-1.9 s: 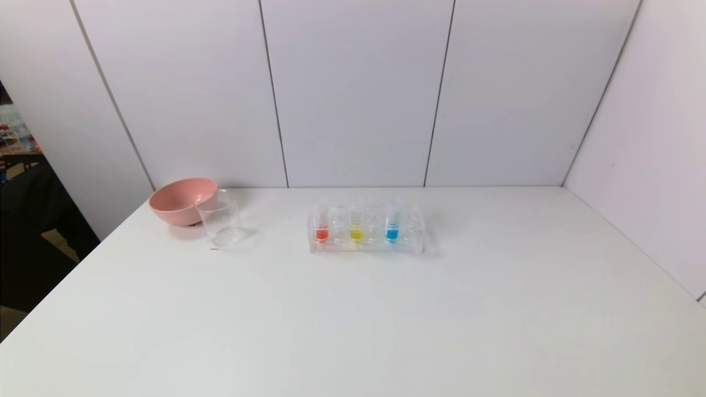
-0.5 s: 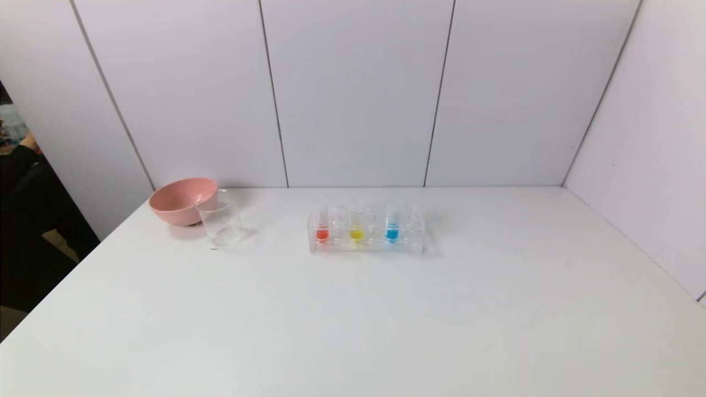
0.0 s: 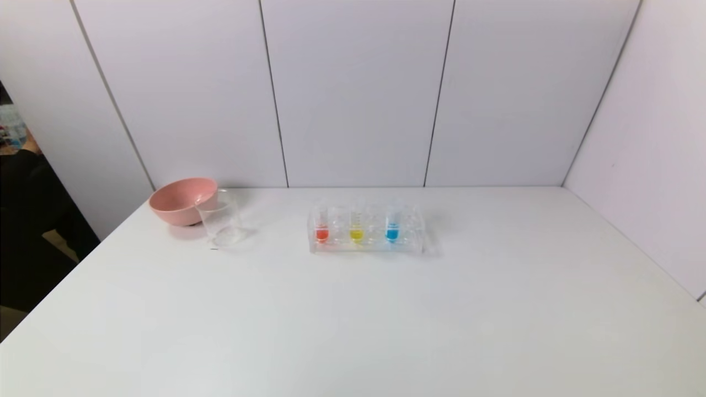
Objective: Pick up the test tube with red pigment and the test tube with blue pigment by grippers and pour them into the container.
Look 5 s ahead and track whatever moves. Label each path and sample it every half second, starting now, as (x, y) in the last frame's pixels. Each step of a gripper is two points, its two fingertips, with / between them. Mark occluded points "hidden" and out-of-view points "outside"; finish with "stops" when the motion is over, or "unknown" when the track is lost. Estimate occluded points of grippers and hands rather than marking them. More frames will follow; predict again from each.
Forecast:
robot's left gripper: outside outside/(38, 275) (64, 170)/(125, 180) (143, 141)/(192, 148) (195, 135)/(231, 147) (241, 151)/(257, 177) (265, 169)/(265, 205) (286, 176)/(287, 205) (305, 183)/(306, 210) (314, 191)/(316, 216) (320, 198)/(322, 222)

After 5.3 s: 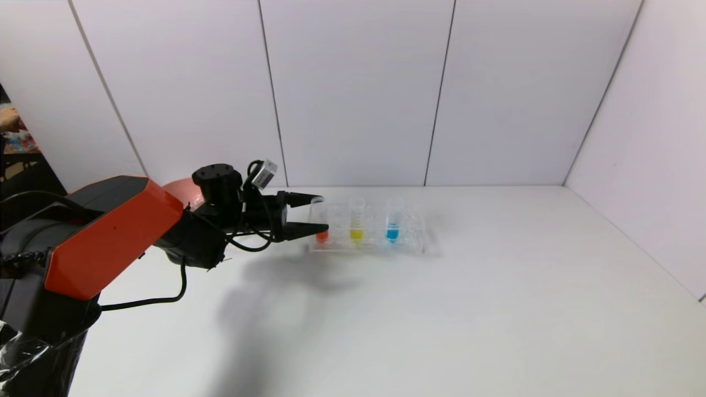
test tube with red pigment: (321, 222) (321, 222) (320, 222) (320, 221) (320, 220) (318, 215) (316, 202) (310, 188) (298, 172) (272, 158) (242, 147)
robot's left gripper: (321, 200)/(323, 224) (322, 203)/(325, 226) (328, 211)/(329, 224) (329, 214)/(329, 221) (329, 212)/(329, 219) (327, 207)/(328, 214) (325, 188)/(326, 194) (318, 171)/(319, 177) (301, 155)/(306, 158) (272, 144)/(281, 146) (238, 131)/(248, 133)

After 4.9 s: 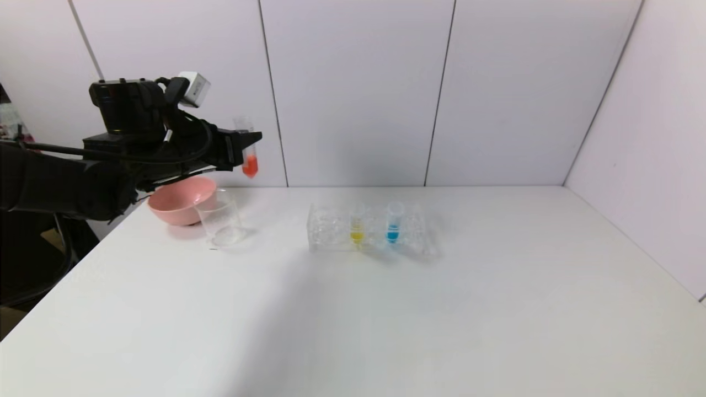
test tube with red pigment: (247, 148) (206, 139) (162, 140) (149, 142) (144, 144) (143, 148) (144, 154) (146, 161) (148, 169) (152, 177) (156, 185)
robot's left gripper: (244, 133)/(254, 135) (202, 124)/(212, 125) (157, 125)/(168, 125) (145, 128)/(157, 128) (142, 130)/(153, 130) (142, 132)/(152, 132) (135, 134)/(146, 134) (145, 138)/(155, 139) (154, 157)/(162, 161) (160, 167)/(165, 176) (166, 177)/(169, 187)

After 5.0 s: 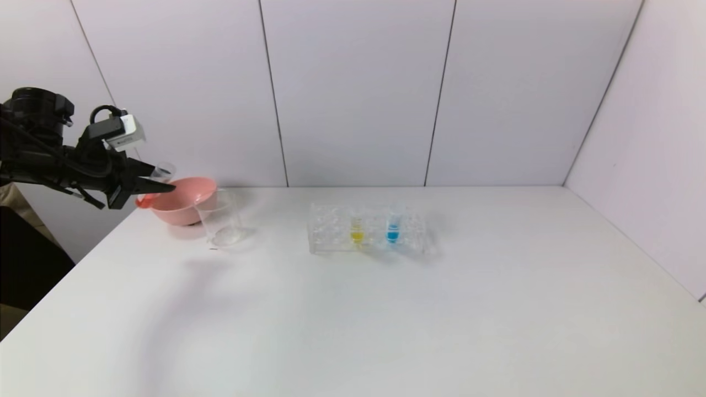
test tube with red pigment: (156, 185) (151, 189) (157, 191) (163, 191) (166, 192) (166, 192) (168, 191) (171, 191) (174, 189) stops
robot's left gripper: (166, 177)/(169, 187) (162, 181)/(164, 192) (168, 184)/(169, 194) (172, 185)/(174, 195) (176, 185)/(178, 196) (175, 186)/(177, 197) (172, 187)/(174, 198) (180, 185)/(181, 196) (183, 184)/(184, 195) stops

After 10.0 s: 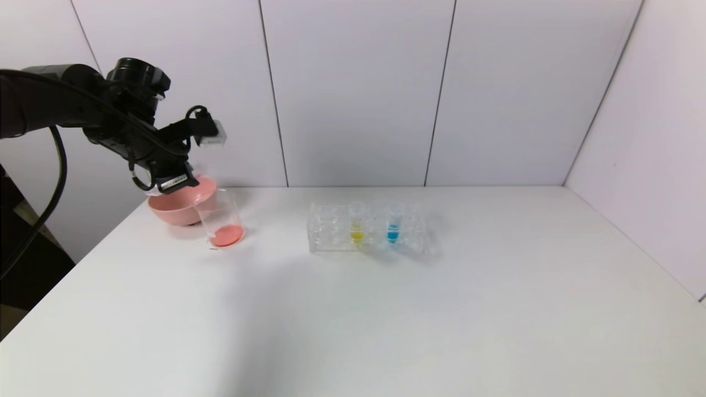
test tube with red pigment: (178, 176) (184, 170) (179, 137) (177, 149) (176, 160) (174, 173) (175, 187) (189, 196) stops
robot's left gripper: (189, 170)/(194, 181) (192, 158)/(201, 164) (180, 120)/(192, 122) (167, 111)/(180, 111) (170, 136)/(182, 136) (173, 162)/(184, 162) (173, 175)/(184, 175) (161, 173)/(194, 172) (152, 158)/(197, 158) (149, 140)/(198, 141) (162, 138)/(215, 137)

